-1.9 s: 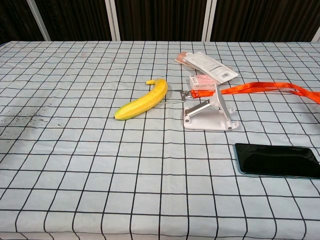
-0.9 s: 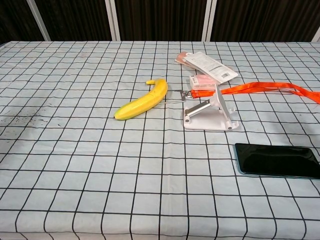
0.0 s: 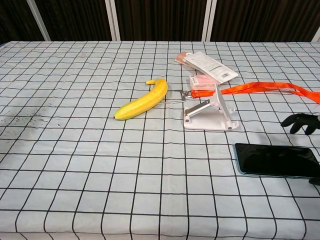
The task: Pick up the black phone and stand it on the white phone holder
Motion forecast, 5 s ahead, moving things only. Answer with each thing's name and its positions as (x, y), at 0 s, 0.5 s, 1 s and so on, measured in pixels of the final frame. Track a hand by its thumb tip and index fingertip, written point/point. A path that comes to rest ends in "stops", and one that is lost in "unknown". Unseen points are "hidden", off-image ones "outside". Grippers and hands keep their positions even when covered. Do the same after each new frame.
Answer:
black phone with blue edges: (278, 160) (278, 160) (278, 160) (278, 160) (278, 160) (278, 161) (279, 159) (276, 139) (273, 90) (270, 59) (261, 55)
five-fingered robot hand: (310, 181)/(282, 125) (296, 183)/(273, 132) (290, 182)/(271, 137) (288, 180)/(272, 144) (287, 181)/(273, 145) (288, 181)/(273, 146) (289, 179)/(274, 144) (287, 161)/(274, 124) (277, 111)/(270, 81) (269, 77)/(263, 60) (258, 73)/(252, 64)

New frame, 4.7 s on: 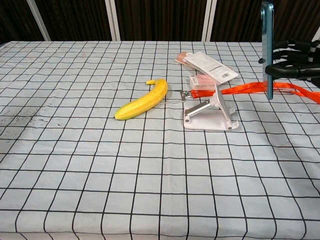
black phone with blue edges: (268, 52) (255, 58) (245, 64) (237, 76) (234, 81) (232, 84) (229, 85) (226, 86) (223, 89) (222, 91) (221, 91)
five-fingered robot hand: (266, 70)/(259, 61) (251, 76)/(246, 67) (242, 82)/(236, 72) (235, 92)/(230, 82) (231, 97)/(227, 87) (229, 100)/(226, 89) (227, 100)/(224, 89) (225, 102)/(222, 90) (223, 106)/(219, 92) (223, 111)/(221, 92) (230, 115)/(246, 89)

